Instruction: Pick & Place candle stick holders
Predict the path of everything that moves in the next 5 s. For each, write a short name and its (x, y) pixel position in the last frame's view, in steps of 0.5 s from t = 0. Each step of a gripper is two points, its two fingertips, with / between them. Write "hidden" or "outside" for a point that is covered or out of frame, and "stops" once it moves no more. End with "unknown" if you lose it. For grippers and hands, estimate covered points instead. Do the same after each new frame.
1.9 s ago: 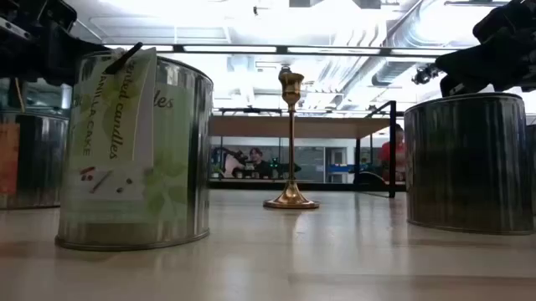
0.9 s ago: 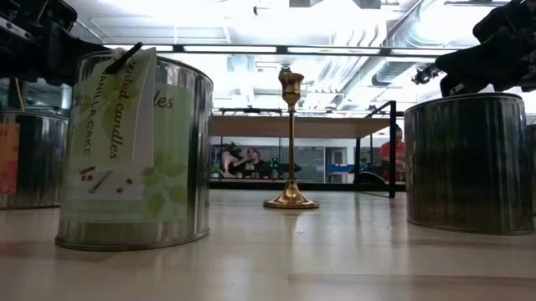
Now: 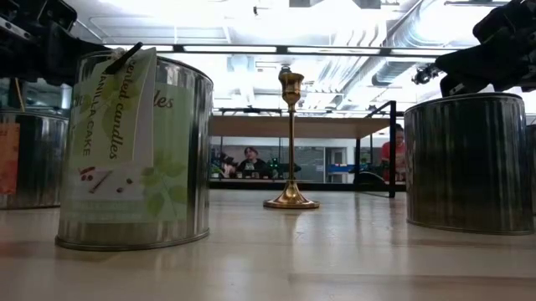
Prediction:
robot's right gripper: (436, 63)/(436, 63) (436, 63)/(436, 63) (436, 63)/(436, 64) (436, 63)/(436, 63) (436, 63)/(436, 63) (436, 63)/(436, 63) (437, 55)/(437, 55) (418, 62)/(418, 62) (426, 85)/(437, 89) (422, 100)/(440, 103) (422, 120)/(441, 123)

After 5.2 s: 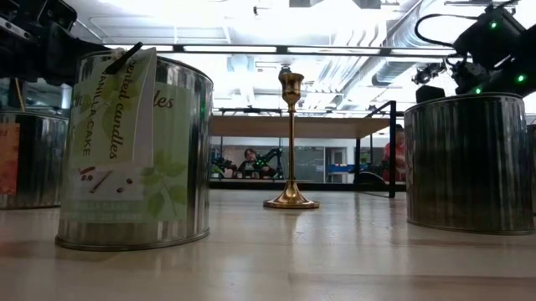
small brass candlestick holder: hidden hidden hidden hidden hidden hidden hidden (414, 110) (392, 80) (359, 57) (345, 78)
robot's right gripper: (425, 128)/(444, 131) (418, 131)/(437, 133) (407, 133)/(425, 136) (407, 129)/(420, 130) (414, 129)/(422, 129) (416, 129)/(419, 129) (410, 121)/(412, 121) (403, 96)/(406, 96) (390, 49)/(393, 49) (350, 34)/(352, 34) (336, 60)/(337, 60)

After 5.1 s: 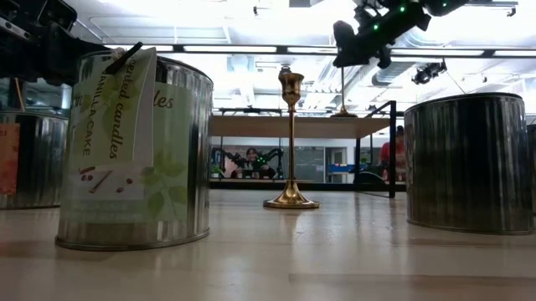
robot's right gripper: (335, 64)/(336, 65) (334, 75)/(335, 75) (336, 78)/(337, 79) (336, 79)/(338, 79) (336, 82)/(339, 83) (335, 79)/(344, 81) (334, 83)/(348, 87) (358, 74)/(372, 78) (426, 52)/(427, 71) outside outside

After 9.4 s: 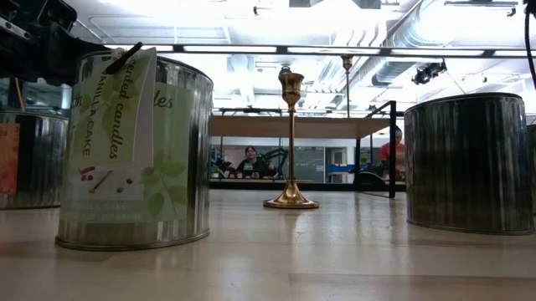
medium brass candlestick holder: hidden hidden hidden (349, 22) (348, 54) (350, 73) (349, 75) (351, 75) (354, 75) stops
robot's right gripper: outside outside outside outside (341, 44)/(342, 44) (342, 63)/(343, 63) (340, 63)/(340, 63) (342, 66)/(342, 66) (348, 68)/(348, 68) stops

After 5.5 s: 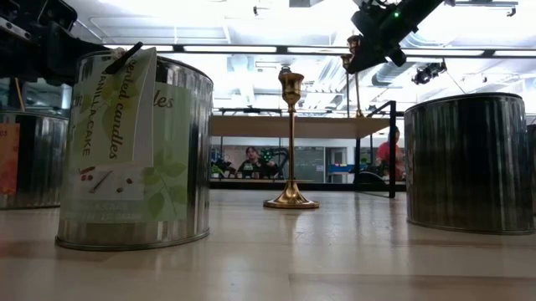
robot's right gripper: (349, 72)/(350, 72) (351, 73)/(352, 74) (350, 74)/(354, 76) (355, 71)/(366, 77) (379, 60)/(386, 71) (385, 67)/(383, 81) (374, 86)/(365, 98) (338, 88)/(326, 97) (297, 103)/(299, 120) (278, 102)/(286, 117) (278, 101)/(284, 113)

